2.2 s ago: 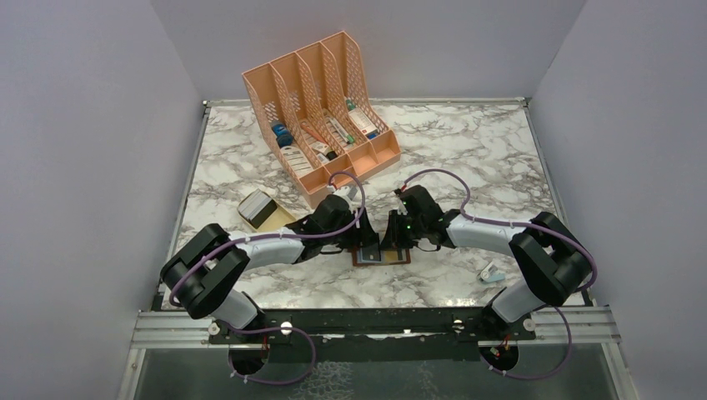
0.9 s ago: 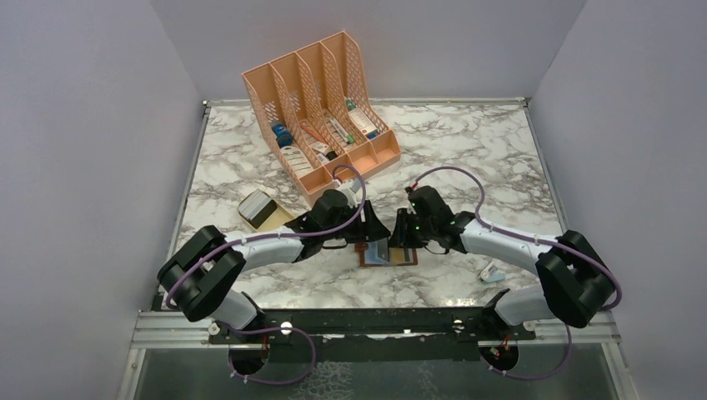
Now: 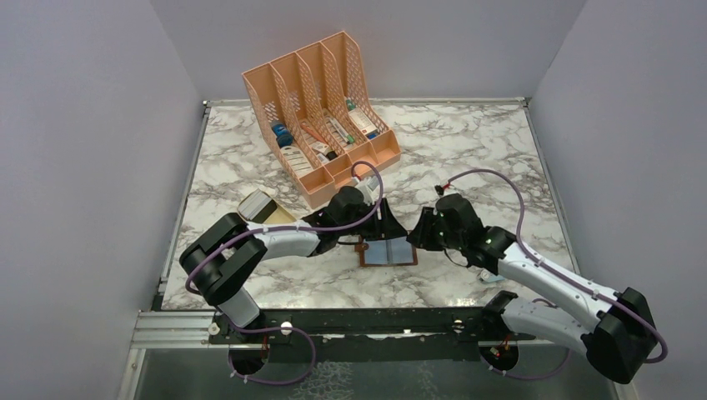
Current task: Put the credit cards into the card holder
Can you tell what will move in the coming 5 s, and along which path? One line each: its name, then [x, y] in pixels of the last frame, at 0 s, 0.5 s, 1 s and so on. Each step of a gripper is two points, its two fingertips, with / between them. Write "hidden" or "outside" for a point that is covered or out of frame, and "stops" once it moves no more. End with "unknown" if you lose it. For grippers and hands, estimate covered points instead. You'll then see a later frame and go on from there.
robot's left gripper: [396, 233]/[406, 232] [377, 239]/[382, 239] [363, 243]/[366, 244] [362, 245]/[364, 245] [362, 245]/[364, 245] [362, 245]/[364, 245] [362, 245]/[365, 245] [363, 245]/[365, 245] [350, 230]/[358, 231] [275, 194]/[291, 198] [257, 197]/[273, 206]
robot's right gripper: [408, 237]/[415, 238] [399, 244]/[415, 246] [396, 246]/[411, 248] [392, 245]/[407, 247] [384, 243]/[397, 243] [391, 243]/[409, 244] [392, 245]/[408, 246] [389, 244]/[401, 245] [370, 251]/[382, 250] [370, 249]/[381, 248] [375, 242]/[387, 240]

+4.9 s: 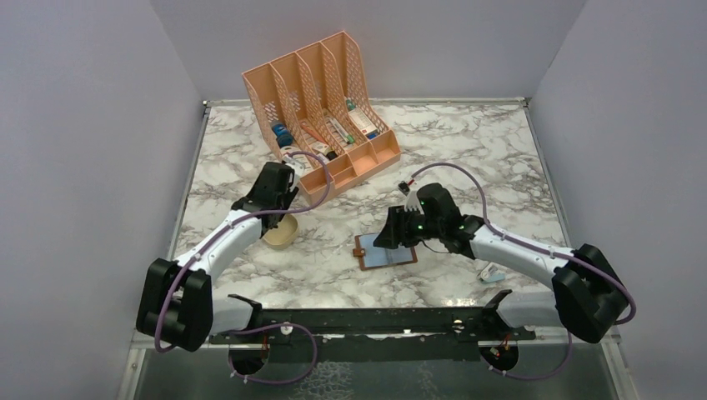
black credit card: hidden hidden hidden hidden hidden hidden hidden hidden hidden [342, 230] [357, 241]
robot's left gripper: [257, 197]/[272, 205] [254, 197]/[267, 206] [258, 194]/[264, 198] [258, 194]/[264, 198] [256, 197]/[266, 205] [255, 198]/[261, 203] [256, 199]/[259, 201] [261, 196]/[261, 196] [275, 185]/[275, 185] [322, 204]/[322, 204] [351, 230]/[351, 230]
robot's right gripper: [374, 243]/[386, 241] [376, 242]/[388, 240] [378, 242]/[390, 240] [380, 243]/[392, 241] [380, 243]/[392, 241] [380, 242]/[392, 240] [381, 243]/[392, 240] [381, 243]/[392, 240] [388, 243]/[401, 241] [399, 242]/[414, 242] [399, 253]/[411, 253]

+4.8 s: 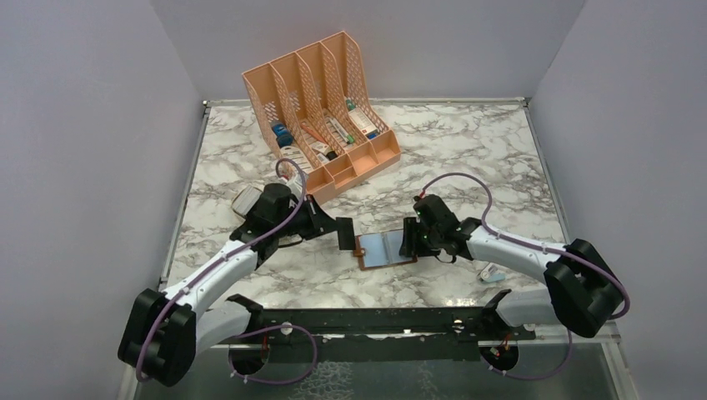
black credit card: [346, 233] [366, 246] [373, 248] [374, 252] [374, 252] [377, 250] stops
robot's left gripper: [341, 225]/[341, 225] [363, 238]/[363, 238] [371, 238]/[371, 238] [374, 243]/[374, 243] [374, 243]/[374, 243] [375, 240]/[375, 240] [375, 243]/[375, 243] [377, 240]/[377, 240] [379, 238]/[379, 238] [375, 241]/[381, 240] [373, 242]/[383, 241]

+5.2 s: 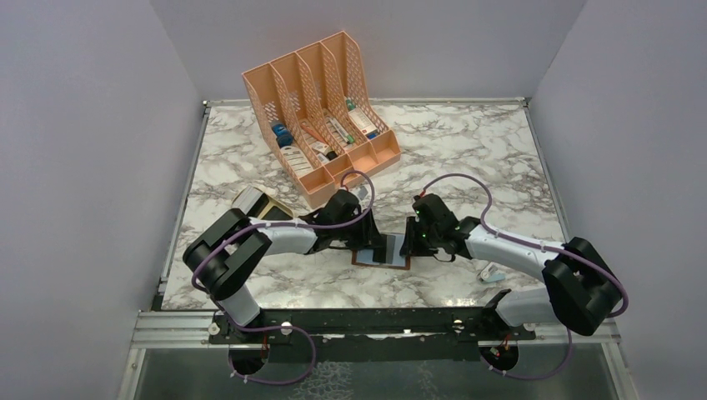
black credit card: [381, 249] [391, 250] stops
robot's left gripper: [376, 245]/[385, 244] [387, 251]/[394, 250] [385, 248]/[396, 247] [351, 210]/[364, 214] [276, 189]/[291, 196] [253, 190]/[266, 198] [249, 193]/[261, 202] [248, 194]/[258, 202] [249, 196]/[255, 201] [250, 196]/[254, 199] [254, 199]/[254, 199]

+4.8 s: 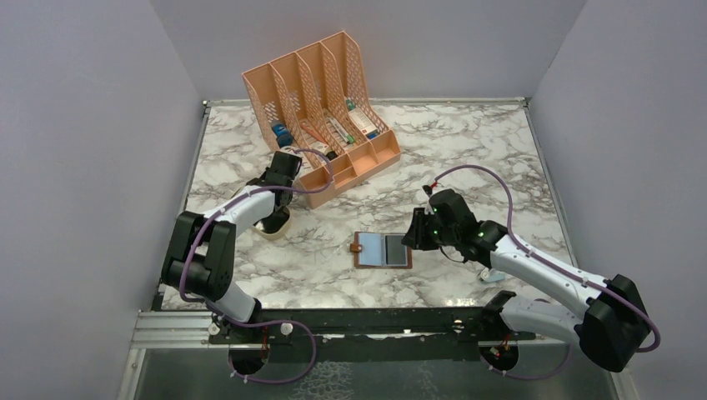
black credit card: hidden hidden [302, 189] [338, 219] [362, 236] [372, 236] [381, 234] [389, 232] [390, 234] [390, 237] [390, 241]
robot's left gripper: [252, 197]/[253, 198] [258, 195]/[258, 195] [286, 184]/[286, 184] [339, 214]/[339, 214] [360, 230]/[360, 230] [354, 230]/[359, 229] [348, 246]/[353, 246] [354, 256]/[357, 256] stops
robot's right gripper: [403, 240]/[410, 240] [402, 242]/[408, 242] [393, 239]/[399, 239] [378, 228]/[383, 227] [371, 229]/[375, 228] [379, 226]/[380, 226] [385, 229]/[387, 229] [394, 224]/[395, 224] [394, 229]/[396, 229] stops

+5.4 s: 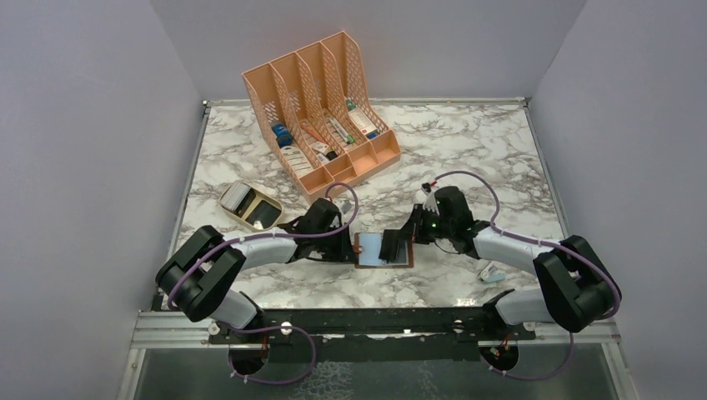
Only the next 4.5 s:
black credit card: [390, 245] [389, 248] [388, 251] [388, 251] [388, 251] [388, 251] [384, 251] [377, 250] stops
robot's right gripper: [395, 237]/[396, 237] [393, 240]/[394, 240] [391, 243]/[392, 243] [388, 239]/[394, 240] [392, 240]/[404, 242] [388, 245]/[399, 248] [379, 247]/[390, 250] [371, 250]/[381, 252] [373, 246]/[385, 248] [392, 245]/[410, 247]

